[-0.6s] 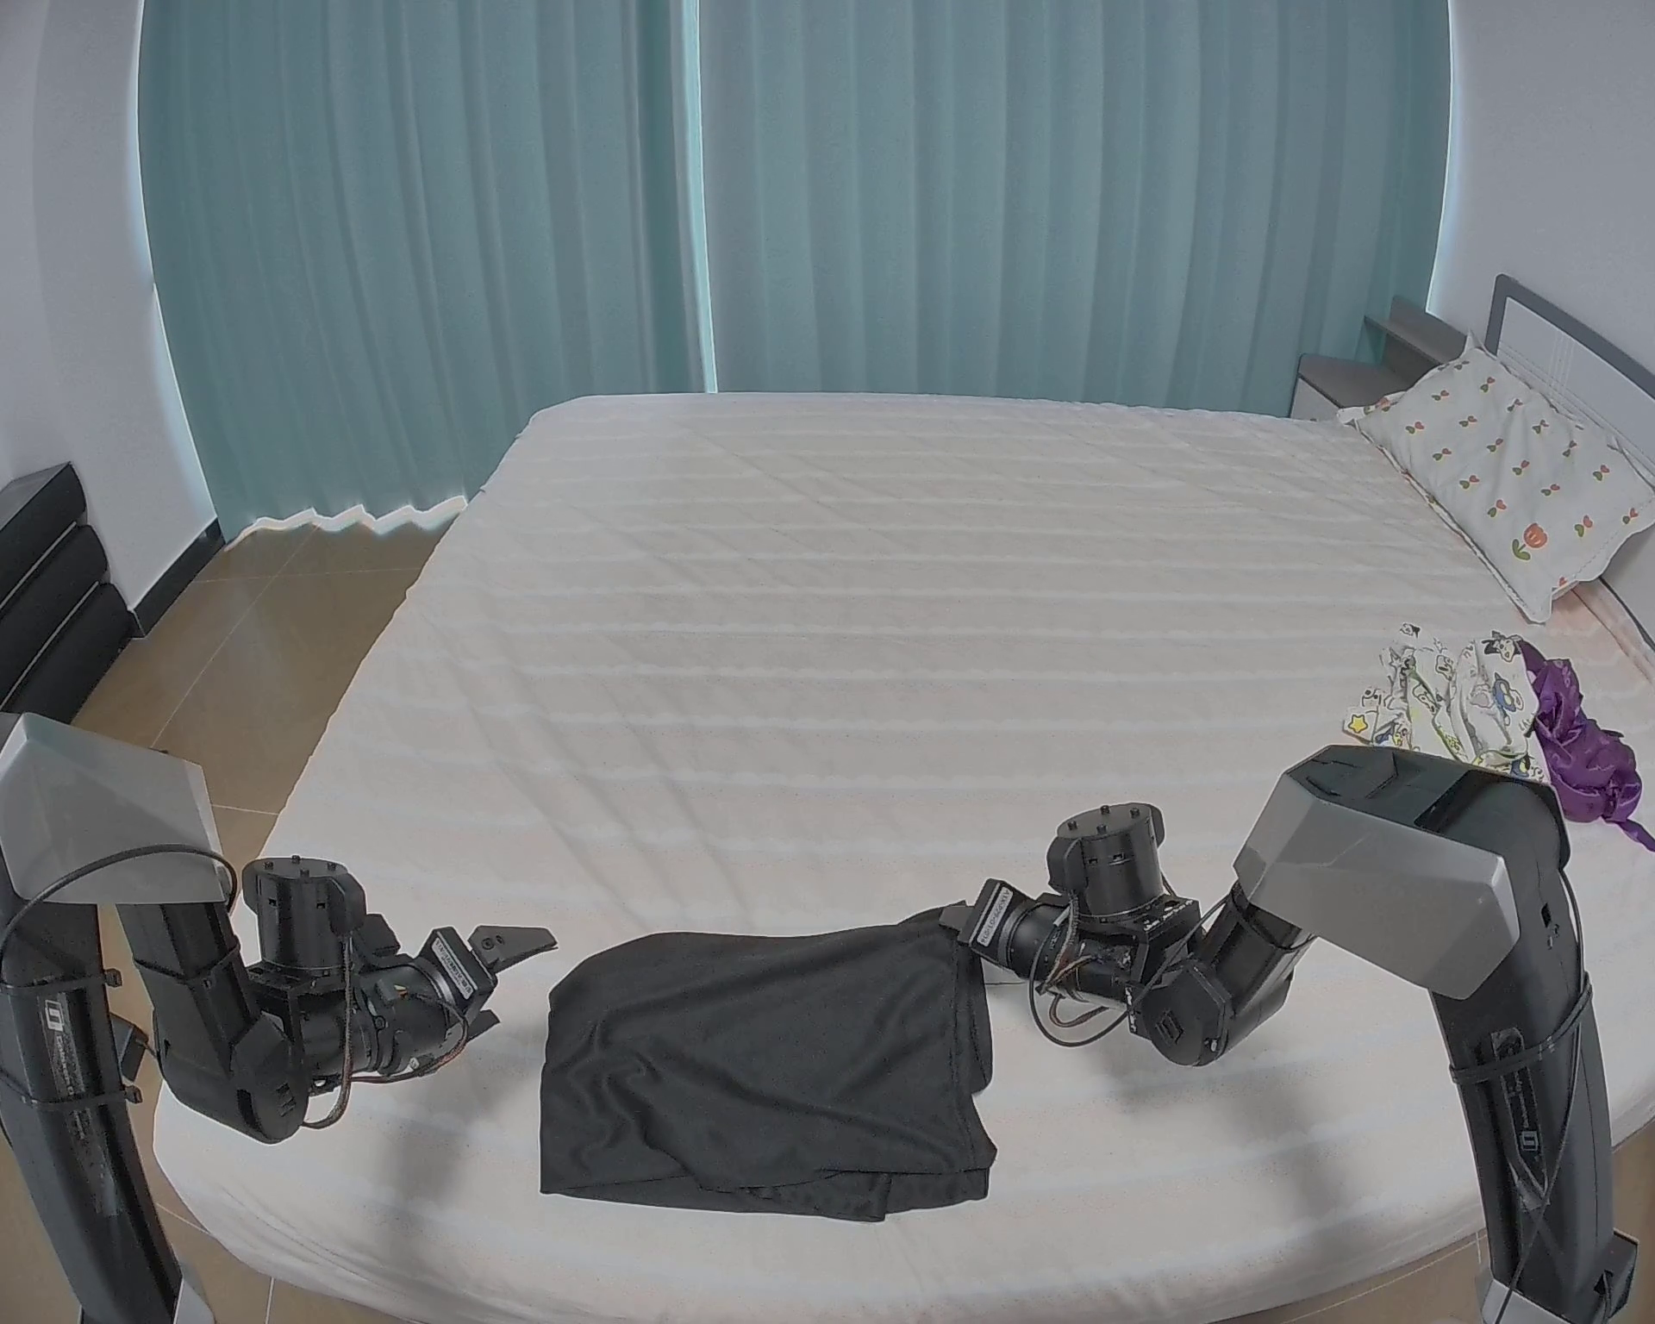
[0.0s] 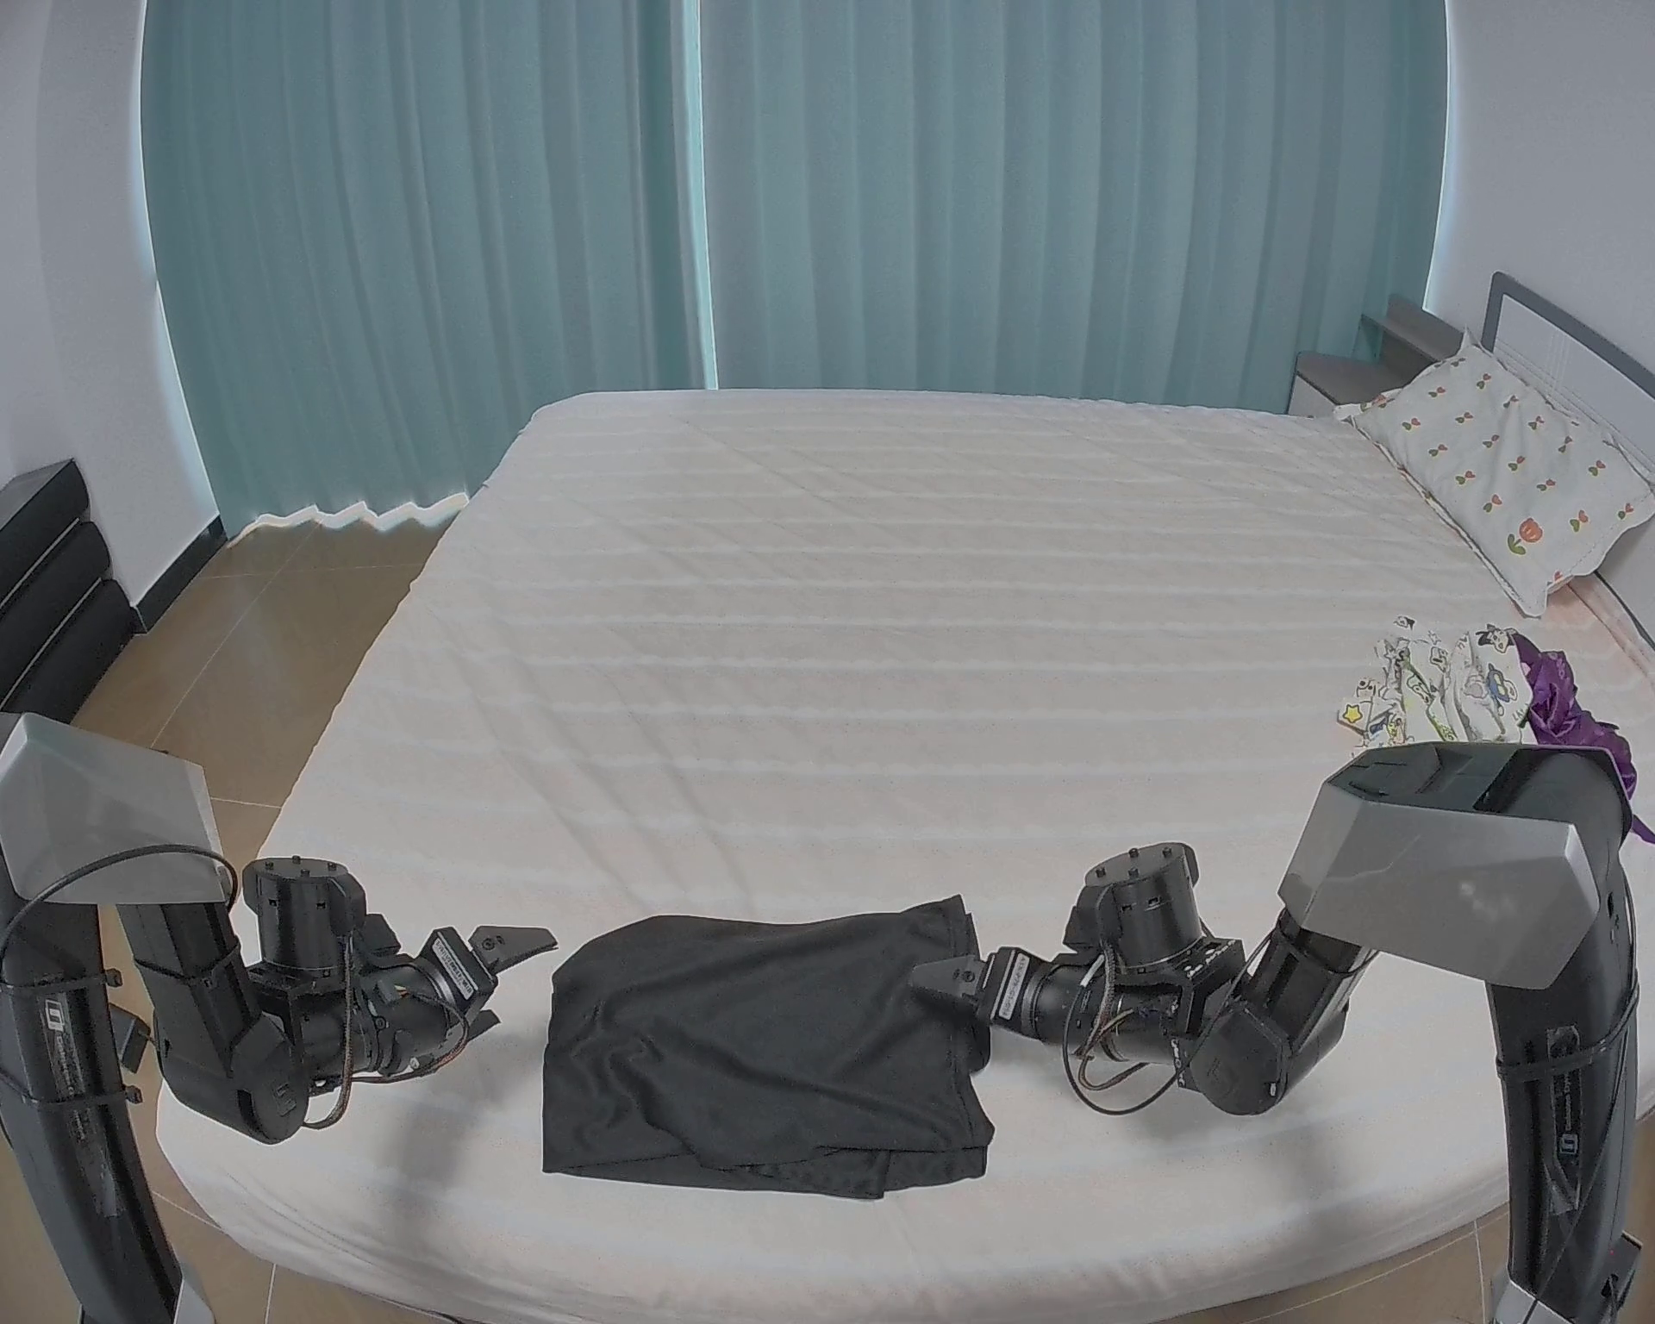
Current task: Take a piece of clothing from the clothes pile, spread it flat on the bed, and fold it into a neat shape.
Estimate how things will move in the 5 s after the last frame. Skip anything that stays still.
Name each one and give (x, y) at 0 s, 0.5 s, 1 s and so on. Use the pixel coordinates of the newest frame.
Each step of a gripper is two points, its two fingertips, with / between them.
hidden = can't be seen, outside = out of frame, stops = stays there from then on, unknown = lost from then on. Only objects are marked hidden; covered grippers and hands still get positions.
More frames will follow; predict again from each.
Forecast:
dark gray folded garment: (768, 1050) (768, 1024) (769, 1004) stops
robot's left gripper: (494, 1015)/(551, 940) (497, 1007)/(553, 935) (498, 1012)/(555, 939) (499, 1012)/(555, 940) (498, 1012)/(555, 940) (491, 998)/(546, 925) (387, 906)/(445, 838) (270, 958)/(330, 915) (213, 1035)/(266, 1040) (178, 1144)/(264, 1228) (49, 1075)/(170, 1142)
robot's right gripper: (921, 970)/(1010, 1009) (893, 1031)/(989, 1053) (952, 1052)/(957, 1053) (982, 1068)/(987, 1068) (965, 1079)/(1029, 1081) (1003, 890)/(1099, 916) (1213, 736)/(1299, 786) (1400, 818)/(1475, 840) (1527, 1024)/(1590, 1005) (1553, 1112)/(1643, 1041) (1581, 1087)/outside

